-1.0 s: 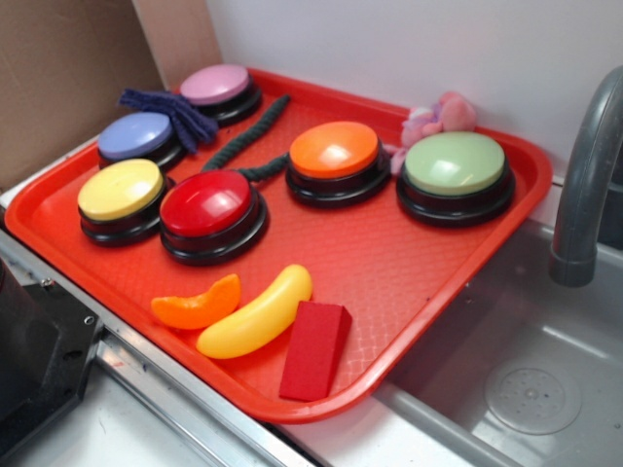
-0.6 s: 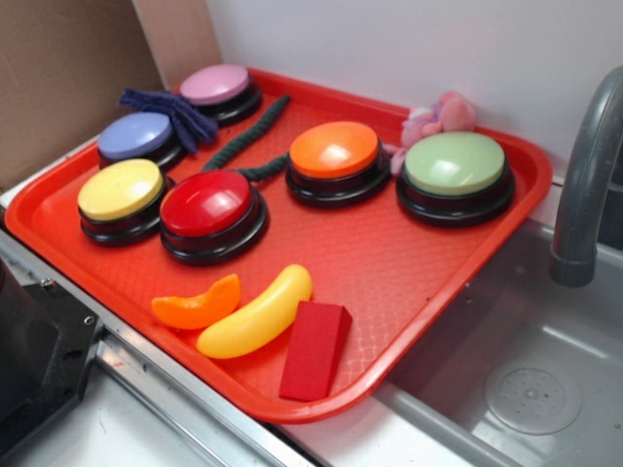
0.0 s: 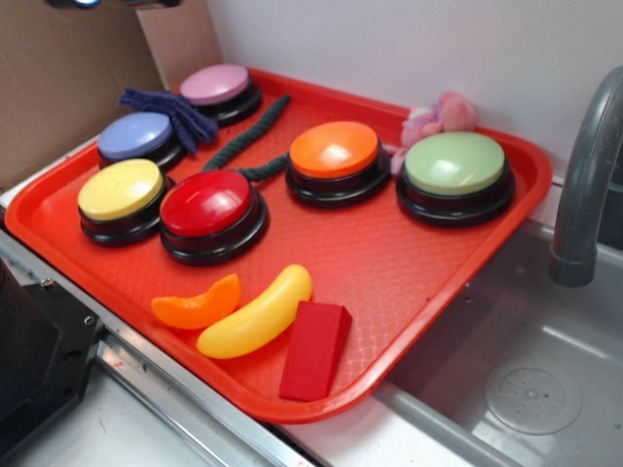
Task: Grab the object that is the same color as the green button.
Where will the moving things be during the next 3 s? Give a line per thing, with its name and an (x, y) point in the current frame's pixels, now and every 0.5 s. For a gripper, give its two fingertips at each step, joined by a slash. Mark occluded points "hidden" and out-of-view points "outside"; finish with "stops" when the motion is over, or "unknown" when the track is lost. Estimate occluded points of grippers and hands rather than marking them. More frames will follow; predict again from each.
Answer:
black robot gripper: (87, 6)/(152, 4) (162, 48)/(233, 42) (203, 95)/(270, 89) (210, 142)/(275, 134) (217, 152)/(263, 146) (226, 151)/(254, 147) (227, 134)/(248, 131)

